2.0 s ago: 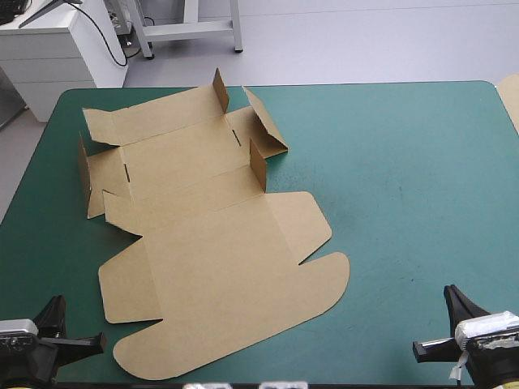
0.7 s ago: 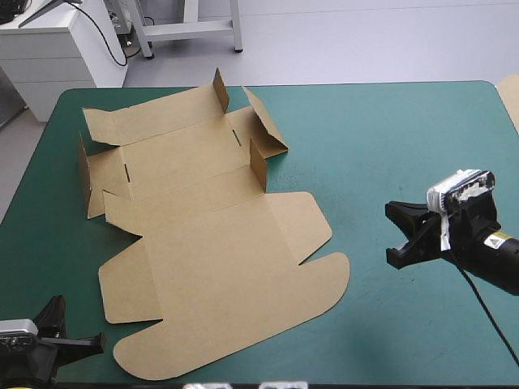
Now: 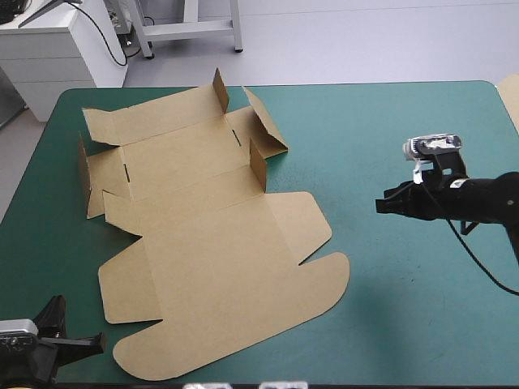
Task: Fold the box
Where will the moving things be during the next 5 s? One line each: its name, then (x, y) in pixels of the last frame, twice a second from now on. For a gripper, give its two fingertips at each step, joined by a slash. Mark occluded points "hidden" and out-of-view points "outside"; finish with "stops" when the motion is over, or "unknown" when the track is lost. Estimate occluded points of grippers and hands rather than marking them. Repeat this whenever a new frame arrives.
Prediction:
brown cardboard box: (207, 231) (207, 231) (207, 231) (207, 231) (207, 231) (221, 227) (253, 238) (261, 250) (263, 254) stops
left gripper: (59, 297)/(104, 340) (59, 297)/(104, 340) (59, 297)/(104, 340) (59, 297)/(104, 340) (59, 297)/(104, 340) (59, 297)/(104, 340) (59, 297)/(104, 340) (59, 297)/(104, 340) (59, 297)/(104, 340) (59, 296)/(103, 339) (51, 282)/(94, 319)
right gripper: (386, 194)/(377, 206) (317, 193)/(299, 209) (269, 165)/(254, 180) (264, 167)/(246, 172) (261, 172)/(251, 174) (267, 169)/(260, 172) (271, 168)/(269, 173) (274, 168)/(273, 174) (274, 165)/(274, 178) (283, 151)/(267, 161) (289, 138)/(260, 144)

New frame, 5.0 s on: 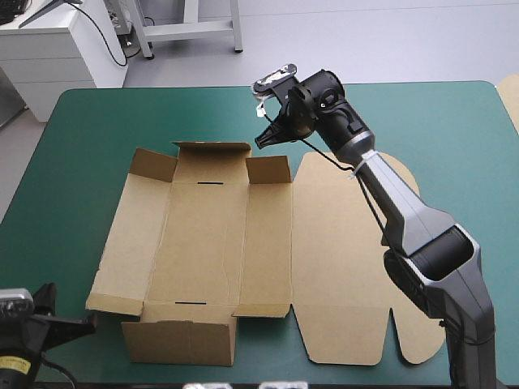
brown cardboard box: (263, 254) (263, 254) (263, 254) (263, 254) (263, 254) (263, 254) (265, 254) (267, 254) (263, 251) (272, 256) (274, 259)
left gripper: (51, 284)/(95, 322) (50, 215)/(77, 226) (72, 208)/(91, 213) (94, 203)/(98, 220) (110, 213)/(109, 230) (116, 226)/(121, 235) (129, 236)/(142, 239) (140, 240)/(154, 240) (134, 245)/(144, 245) (140, 227)/(147, 227) (167, 178)/(176, 193)
right gripper: (288, 137)/(259, 143) (320, 163)/(294, 173) (373, 206)/(348, 226) (420, 244)/(396, 278) (432, 265)/(410, 302) (428, 270)/(407, 306) (428, 270)/(406, 306) (429, 270)/(407, 306) (431, 268)/(409, 306) stops

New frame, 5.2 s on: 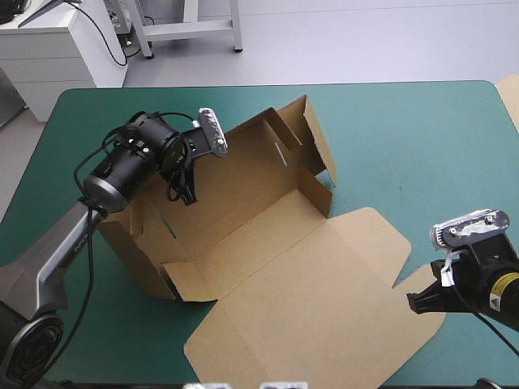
brown cardboard box: (273, 259) (261, 269) (282, 267) (282, 268) (282, 269) (282, 269) (282, 269) (281, 269) (279, 269) stops
left gripper: (179, 156)/(191, 179) (213, 124)/(224, 162) (251, 130)/(251, 156) (251, 135)/(251, 157) (252, 139)/(252, 158) (252, 144)/(252, 159) (252, 144)/(252, 159) (251, 144)/(251, 159) (248, 145)/(248, 160) stops
right gripper: (433, 266)/(409, 301) (433, 266)/(409, 299) (437, 262)/(410, 292) (422, 217)/(399, 233) (408, 172)/(388, 175) (393, 128)/(377, 117) (391, 150)/(378, 140) (386, 175)/(375, 172) (377, 203)/(367, 218) (356, 208)/(363, 237) (337, 223)/(359, 245)

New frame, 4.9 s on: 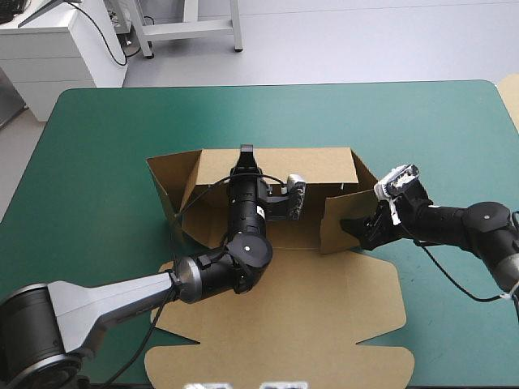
brown cardboard box: (276, 271) (274, 271) (274, 271) (276, 270) (278, 270) (286, 266) (295, 263) (295, 264) (298, 268) (304, 275) (298, 278)
left gripper: (247, 145)/(247, 160) (247, 146)/(247, 160) (247, 145)/(247, 160) (249, 145)/(249, 160) (251, 146)/(251, 160) (254, 140)/(253, 175) (272, 146)/(268, 186) (202, 155)/(227, 159) (142, 175)/(176, 154) (104, 197)/(124, 181) (101, 206)/(119, 190)
right gripper: (341, 224)/(364, 246) (320, 220)/(338, 241) (319, 203)/(329, 229) (333, 197)/(332, 223) (347, 191)/(334, 216) (343, 175)/(331, 193) (341, 161)/(328, 166) (343, 161)/(330, 167) (350, 165)/(337, 169) (360, 169)/(346, 170) (376, 189)/(362, 187)

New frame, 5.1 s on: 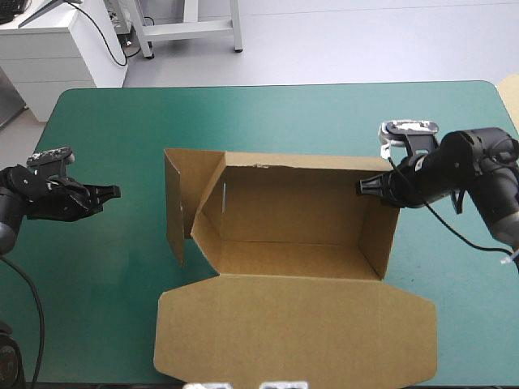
brown cardboard box: (296, 278) (294, 283) (301, 281) (307, 276) (308, 274) (308, 274) (307, 272) (307, 270) (312, 234) (302, 231) (316, 230)
left gripper: (101, 207)/(119, 191) (103, 207)/(121, 191) (104, 207)/(121, 191) (104, 207)/(121, 191) (104, 207)/(121, 191) (104, 207)/(121, 191) (104, 207)/(121, 192) (105, 207)/(122, 192) (109, 200)/(124, 188) (147, 193)/(152, 186) (195, 188)/(198, 182)
right gripper: (379, 193)/(365, 191) (381, 197)/(369, 195) (366, 184)/(356, 186) (355, 172)/(342, 176) (359, 177)/(341, 183) (367, 186)/(343, 194) (365, 190)/(347, 196) (362, 192)/(353, 195) (384, 162)/(372, 160) (383, 158)/(370, 159) (381, 157)/(368, 155)

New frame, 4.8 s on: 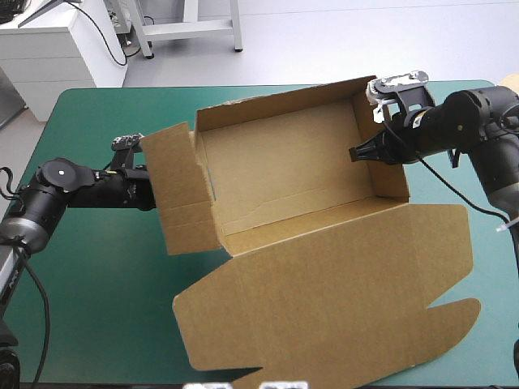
brown cardboard box: (312, 230) (322, 230) (324, 229) (326, 229) (319, 227) (316, 224) (314, 222) (312, 221) (291, 238) (289, 251) (283, 256)
left gripper: (182, 190)/(187, 185) (214, 183)/(217, 178) (219, 178)/(221, 172) (224, 172)/(224, 165) (231, 166)/(230, 158) (237, 177)/(246, 164) (229, 171)/(239, 163) (221, 166)/(232, 162) (211, 159)/(221, 158) (213, 172)/(223, 172) (213, 175)/(224, 175)
right gripper: (381, 158)/(368, 156) (380, 156)/(367, 153) (382, 154)/(369, 152) (384, 153)/(371, 152) (378, 150)/(365, 148) (371, 146)/(358, 145) (369, 146)/(356, 146) (368, 147)/(355, 147) (366, 162)/(356, 163) (361, 175)/(352, 177) (353, 185)/(341, 186)

